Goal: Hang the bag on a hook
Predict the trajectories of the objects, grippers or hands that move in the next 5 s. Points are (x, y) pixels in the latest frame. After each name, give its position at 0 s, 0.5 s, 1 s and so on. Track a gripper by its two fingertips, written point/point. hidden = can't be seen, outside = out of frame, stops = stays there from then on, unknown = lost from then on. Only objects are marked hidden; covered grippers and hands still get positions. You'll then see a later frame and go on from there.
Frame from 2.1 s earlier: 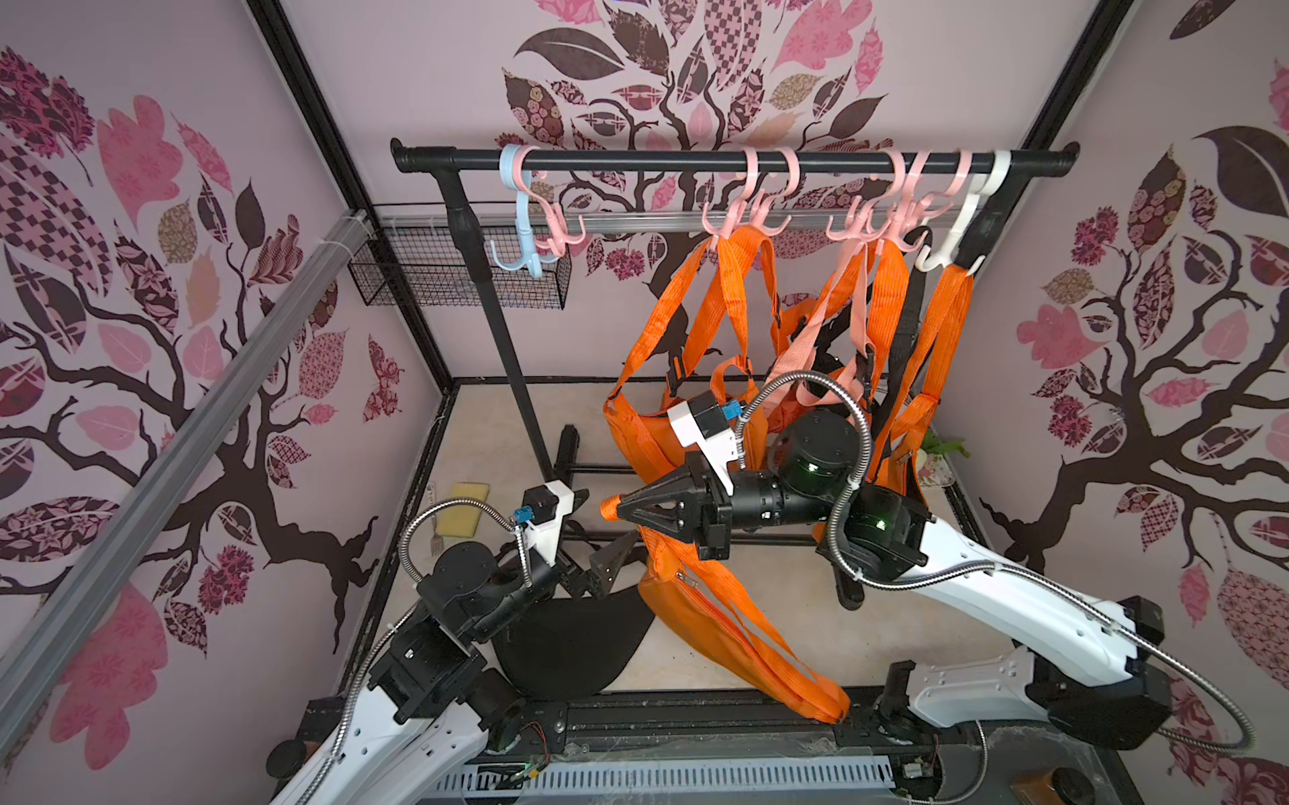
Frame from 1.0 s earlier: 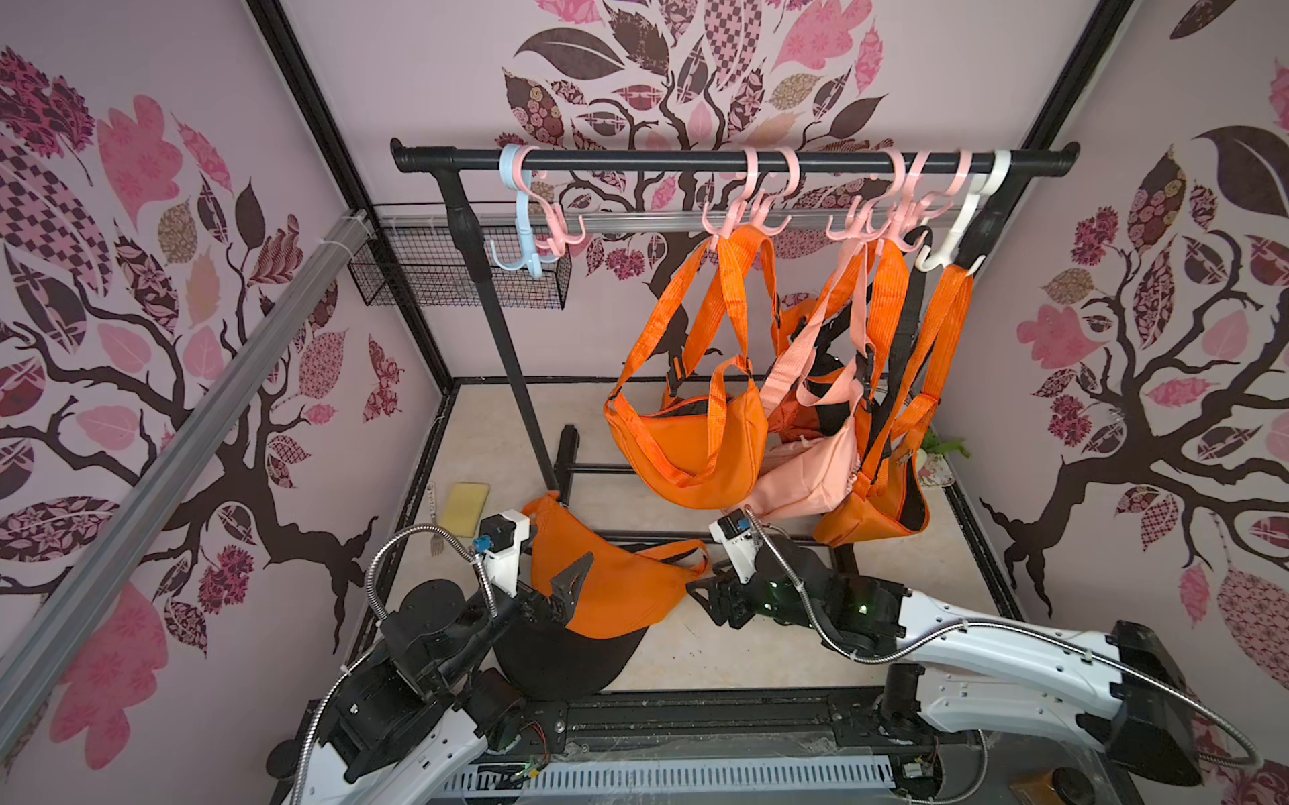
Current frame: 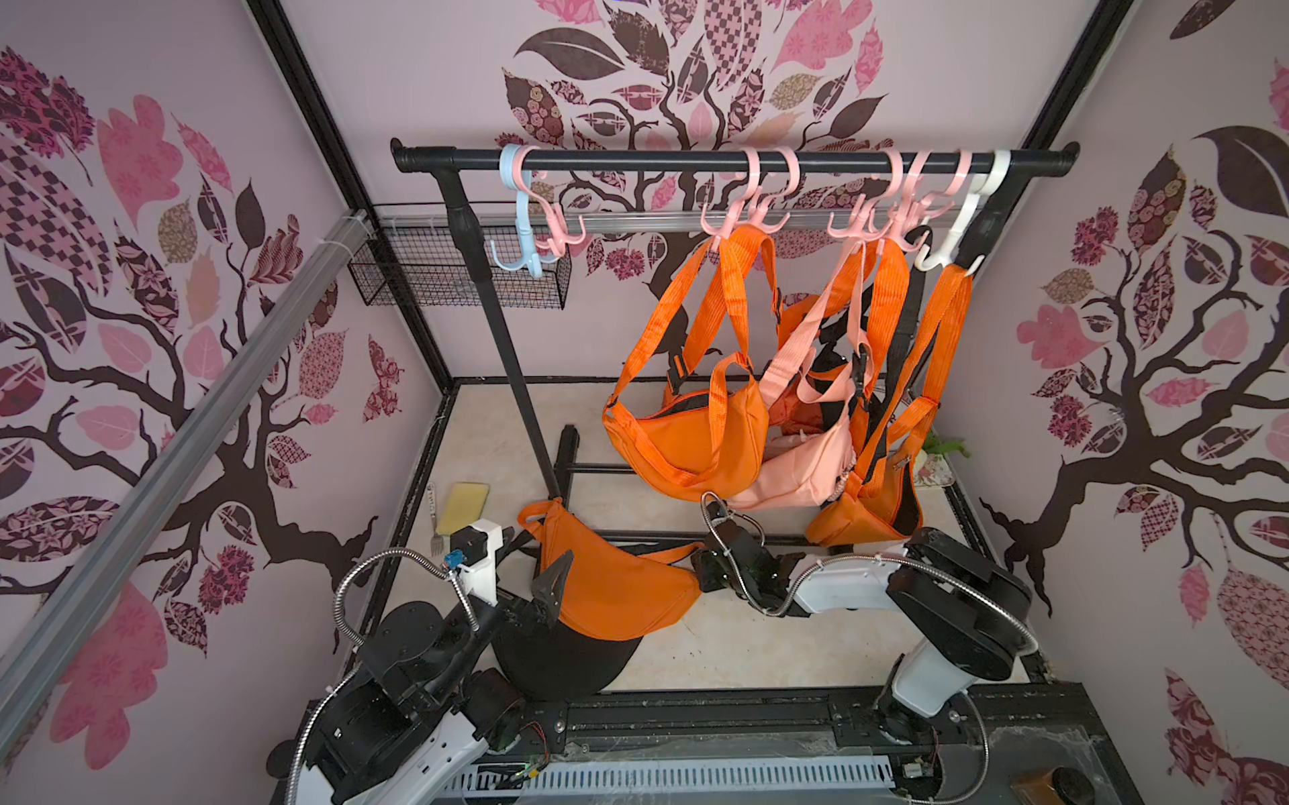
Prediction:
orange sling bag: (610, 578) (629, 583) (702, 594) (726, 601) (711, 605) (734, 618) (735, 611) (698, 621) (664, 634) (658, 640) (645, 638)
left gripper: (516, 529)/(572, 553) (544, 519)/(597, 548) (597, 504)/(639, 553) (650, 521)/(673, 578) (683, 542)/(689, 587) (688, 548)/(690, 575) (644, 537)/(650, 552) (621, 544)/(628, 555) (619, 574)/(623, 583) (620, 596)/(623, 604) (607, 574)/(611, 582)
right gripper: (691, 553)/(699, 549) (686, 528)/(689, 533) (699, 512)/(699, 519) (715, 507)/(712, 516) (726, 514)/(722, 524) (740, 525)/(735, 536) (758, 487)/(739, 512) (724, 482)/(708, 527) (661, 506)/(656, 560) (622, 527)/(621, 565) (624, 514)/(626, 523)

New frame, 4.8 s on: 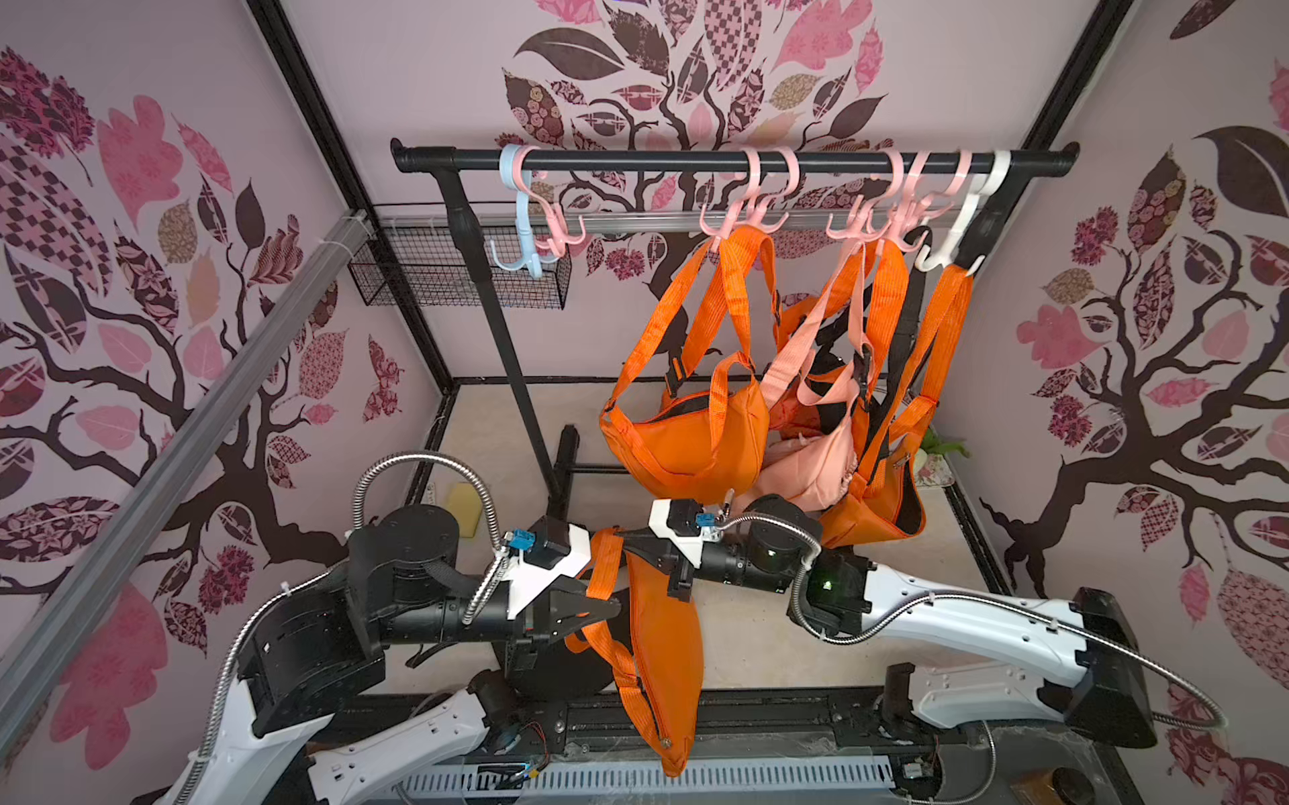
orange sling bag: (657, 648) (628, 622) (607, 480) (600, 406) (603, 396) (607, 383) (594, 398) (588, 412) (599, 414) (610, 422) (618, 451)
light blue hook: (522, 219) (522, 219) (522, 219) (522, 219) (522, 219) (517, 218) (516, 217) (531, 217) (571, 215) (603, 214) (605, 217)
pink hook: (546, 207) (546, 207) (546, 207) (546, 207) (546, 207) (546, 206) (546, 205) (562, 205) (602, 203) (635, 202) (638, 208)
left gripper: (616, 600)/(620, 608) (592, 535)/(596, 543) (565, 394)/(569, 404) (567, 291)/(573, 303) (575, 268)/(580, 280) (553, 246)/(561, 255) (557, 255)/(565, 263) (565, 274)/(574, 281) (569, 294)/(580, 299) (564, 322)/(579, 325) (522, 385)/(556, 382)
right gripper: (620, 535)/(622, 543) (630, 483)/(630, 493) (599, 325)/(599, 334) (598, 240)/(598, 249) (601, 232)/(601, 240) (605, 219)/(602, 227) (592, 250)/(590, 258) (602, 276)/(600, 284) (653, 277)/(651, 286) (698, 278)/(692, 290) (722, 280)/(700, 300)

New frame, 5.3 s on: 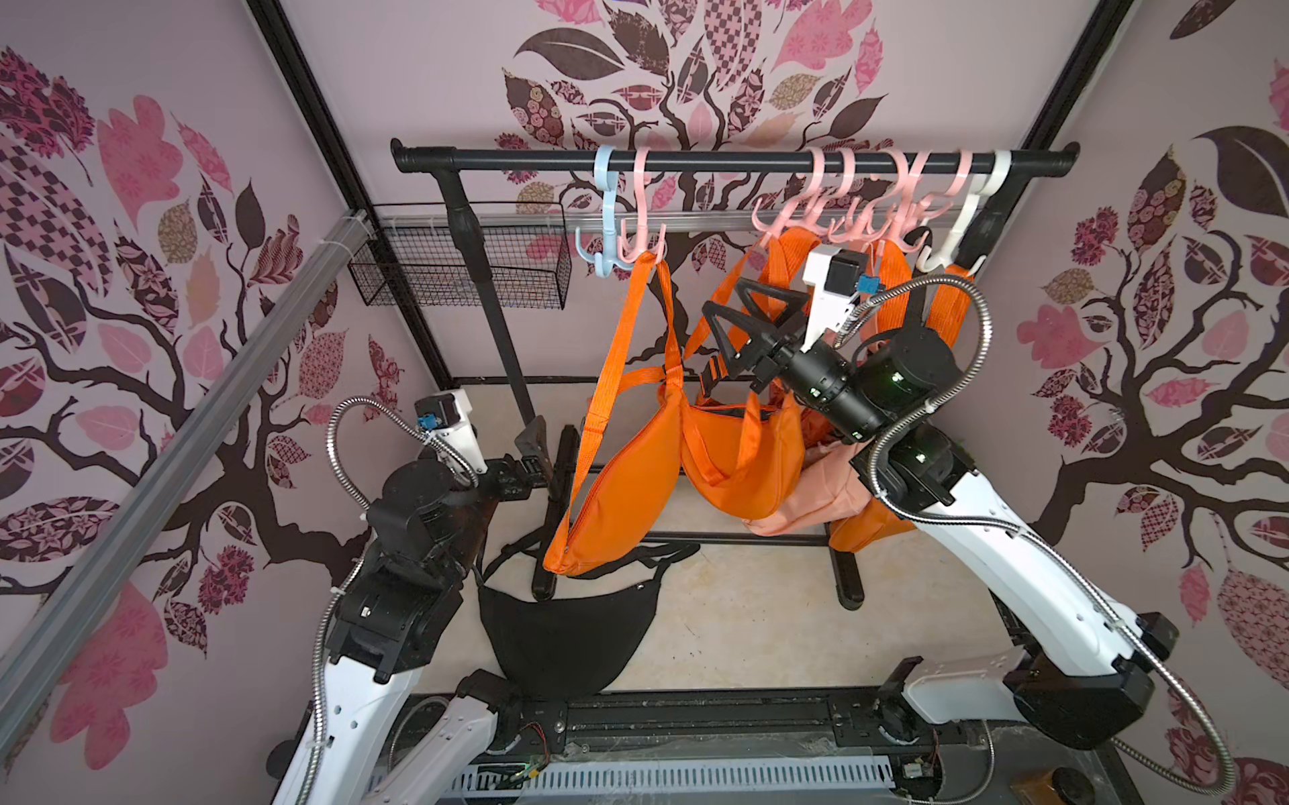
orange sling bag: (622, 469) (637, 430) (648, 413) stops
black sling bag: (570, 628) (570, 628) (570, 628) (570, 628) (570, 628) (572, 630) (599, 630) (605, 630) (602, 631) (592, 628) (578, 622)
left gripper: (497, 423)/(542, 417) (442, 475)/(487, 452) (408, 508)/(452, 472) (406, 509)/(448, 473) (405, 509)/(447, 473) (436, 498)/(484, 471) (508, 495)/(549, 511) (545, 503)/(583, 534) (565, 510)/(571, 539) (564, 504)/(559, 524) (553, 493)/(556, 503)
right gripper: (737, 282)/(705, 306) (672, 459)/(653, 493) (619, 573)/(606, 603) (594, 547)/(580, 570) (584, 537)/(577, 552) (571, 520)/(568, 528) (572, 517)/(570, 525) (570, 519)/(568, 527) (565, 526)/(565, 534) (582, 539)/(579, 552) (606, 551)/(600, 572)

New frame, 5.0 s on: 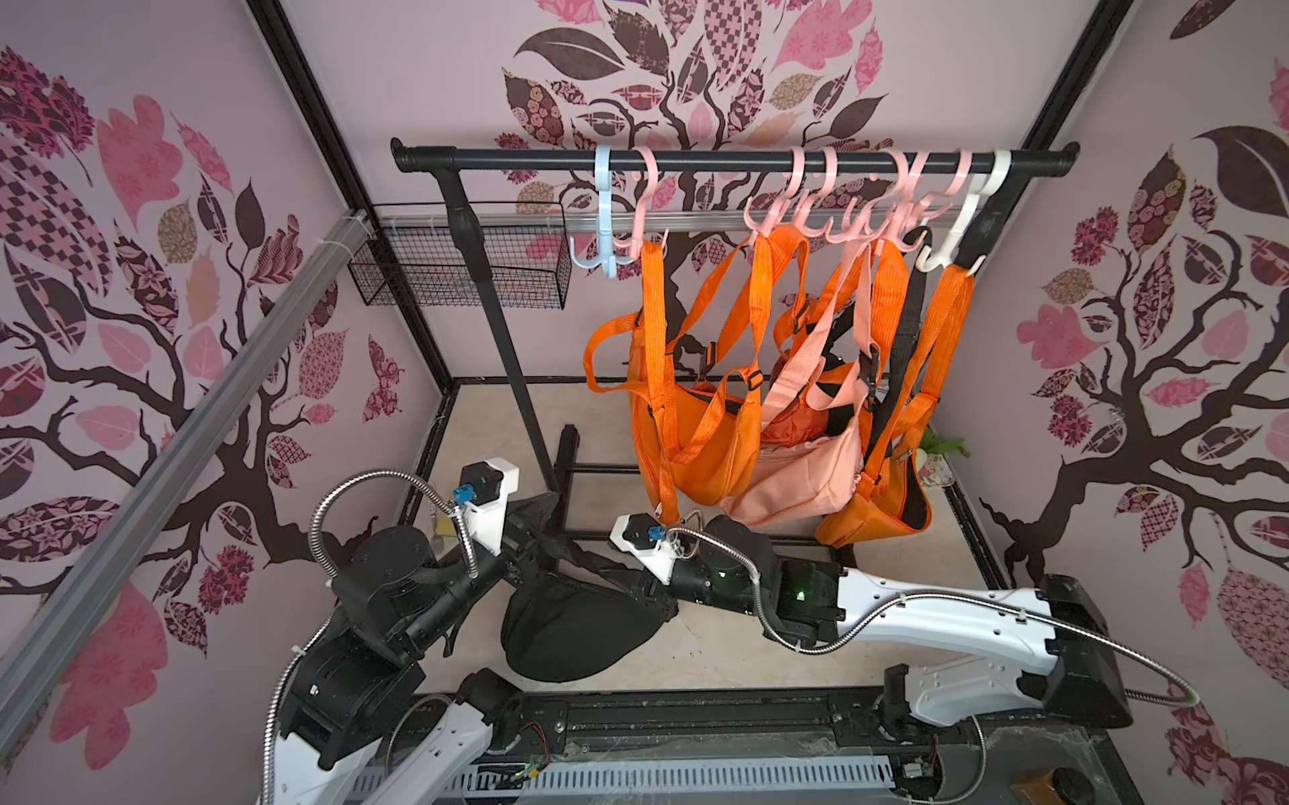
black sling bag: (578, 622) (579, 603) (594, 535) (613, 458) (579, 449) (585, 458) (591, 461) (592, 472) (601, 466) (609, 454) (614, 461)
left gripper: (554, 493)/(556, 503) (545, 476)/(550, 484) (525, 401)/(533, 408) (518, 316)/(526, 323) (538, 307)/(547, 314) (538, 310)/(548, 316) (544, 330)/(557, 335) (548, 348)/(572, 349) (523, 416)/(559, 411) (492, 492)/(535, 486) (499, 483)/(540, 491)
right gripper: (606, 551)/(600, 572) (609, 518)/(608, 540) (615, 401)/(616, 411) (611, 260)/(611, 270) (614, 239)/(614, 250) (608, 252)/(608, 262) (612, 282)/(606, 295) (640, 288)/(612, 317) (759, 368)/(707, 396) (887, 469)/(822, 485) (914, 475)/(872, 498)

